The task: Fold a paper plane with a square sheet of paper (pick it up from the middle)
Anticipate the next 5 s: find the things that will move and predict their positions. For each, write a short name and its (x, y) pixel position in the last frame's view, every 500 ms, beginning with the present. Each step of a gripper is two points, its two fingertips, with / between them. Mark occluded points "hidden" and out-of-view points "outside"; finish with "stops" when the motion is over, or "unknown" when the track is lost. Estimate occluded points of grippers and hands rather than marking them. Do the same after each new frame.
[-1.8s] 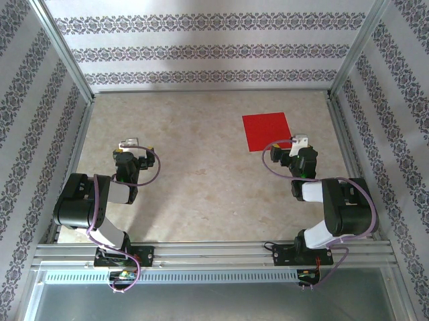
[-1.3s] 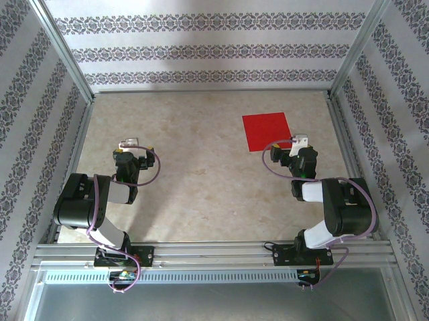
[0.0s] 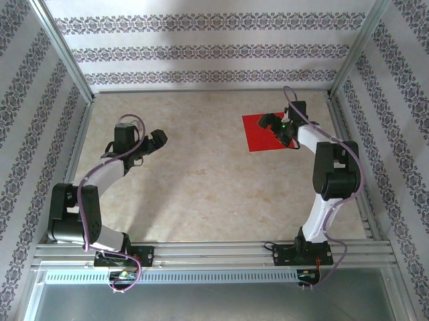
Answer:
red paper sheet: (267, 132) (267, 132) (243, 146) (221, 165) (217, 169) (215, 173) (213, 179) (210, 185) stops
robot's left gripper: (147, 147)/(164, 137) (160, 147)/(176, 138) (163, 151)/(180, 141) (165, 153)/(182, 143) (195, 161)/(215, 152) (217, 174)/(238, 168) (211, 185)/(233, 186) (207, 177)/(230, 179) (205, 180)/(224, 185) (204, 183)/(222, 187) (205, 183)/(220, 186)
robot's right gripper: (261, 124)/(276, 137) (260, 129)/(275, 141) (234, 143)/(251, 155) (209, 161)/(226, 175) (254, 141)/(271, 153) (270, 143)/(288, 156) (267, 145)/(284, 158) stops

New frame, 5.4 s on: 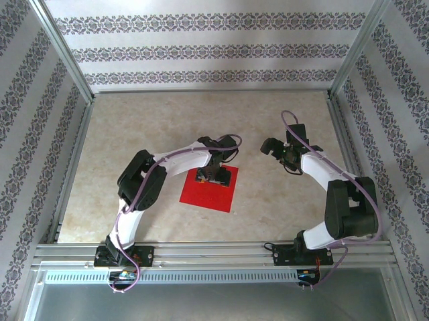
red paper sheet: (209, 187) (208, 186) (207, 186) (209, 180) (212, 169) (208, 174) stops
robot's left gripper: (204, 182)/(222, 185) (201, 183)/(221, 187) (201, 186)/(216, 189) (208, 176)/(214, 176) (207, 171)/(212, 169) (201, 177)/(206, 175) (199, 178)/(203, 176) stops
robot's right gripper: (266, 149)/(284, 160) (265, 149)/(284, 161) (265, 149)/(284, 161) (262, 145)/(279, 157) (247, 145)/(260, 154) (229, 164)/(236, 168) (226, 164)/(233, 168) (226, 165)/(233, 168) (224, 166)/(231, 170) (223, 167)/(230, 171) (220, 169)/(227, 172)

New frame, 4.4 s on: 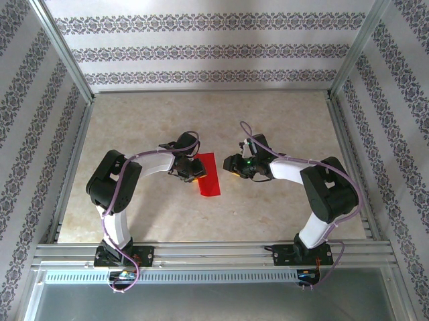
robot's left gripper: (199, 179)/(203, 177) (199, 179)/(204, 177) (198, 180)/(203, 178) (198, 180)/(203, 178) (198, 180)/(203, 178) (199, 178)/(204, 175) (194, 162)/(200, 159) (204, 172)/(208, 170) (199, 177)/(203, 175) (193, 172)/(197, 170) (202, 181)/(205, 180)
robot's right gripper: (223, 167)/(230, 171) (221, 169)/(228, 172) (217, 169)/(224, 172) (212, 170)/(215, 171) (212, 173)/(214, 174) (213, 176)/(216, 176) stops

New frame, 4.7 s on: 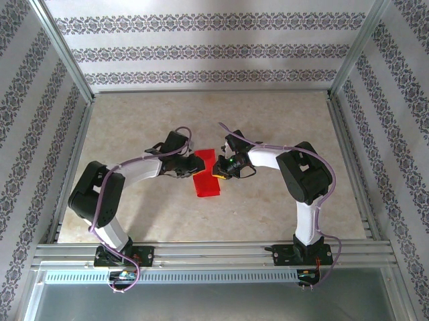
robot's left gripper: (200, 171)/(204, 169) (200, 184)/(203, 183) (191, 181)/(194, 179) (203, 189)/(206, 188) (191, 201)/(194, 200) (202, 172)/(206, 171) (193, 170)/(196, 168) (195, 159)/(198, 158) (201, 161)/(203, 159) (189, 154)/(192, 153) (200, 155)/(203, 153)

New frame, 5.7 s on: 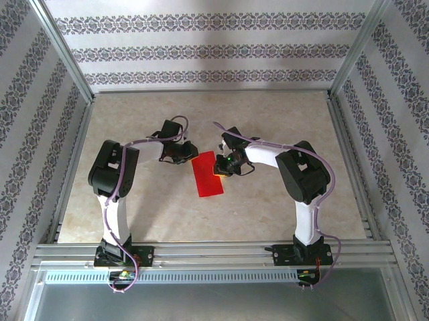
red paper sheet: (206, 174) (210, 173) (218, 174) stops
robot's left gripper: (194, 157)/(197, 156) (186, 148)/(189, 147) (210, 164)/(211, 163) (211, 167)/(212, 166) (214, 175)/(216, 174) (211, 176)/(212, 175) (210, 175)/(211, 175) (210, 175)/(211, 175) (210, 175)/(211, 175) (211, 175)/(213, 174) (211, 170)/(213, 169)
robot's right gripper: (218, 176)/(220, 176) (219, 175)/(221, 175) (226, 174)/(228, 175) (226, 173)/(227, 174) (233, 164)/(239, 167) (234, 171)/(241, 175) (228, 181)/(234, 185) (226, 187)/(232, 191) (225, 184)/(229, 187) (230, 185)/(230, 185) (231, 187)/(231, 187)

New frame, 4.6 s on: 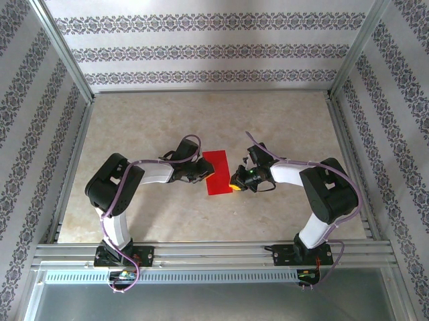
robot's right gripper: (230, 185)/(230, 186) (231, 187)/(231, 187) (226, 176)/(226, 177) (218, 177)/(218, 177) stops

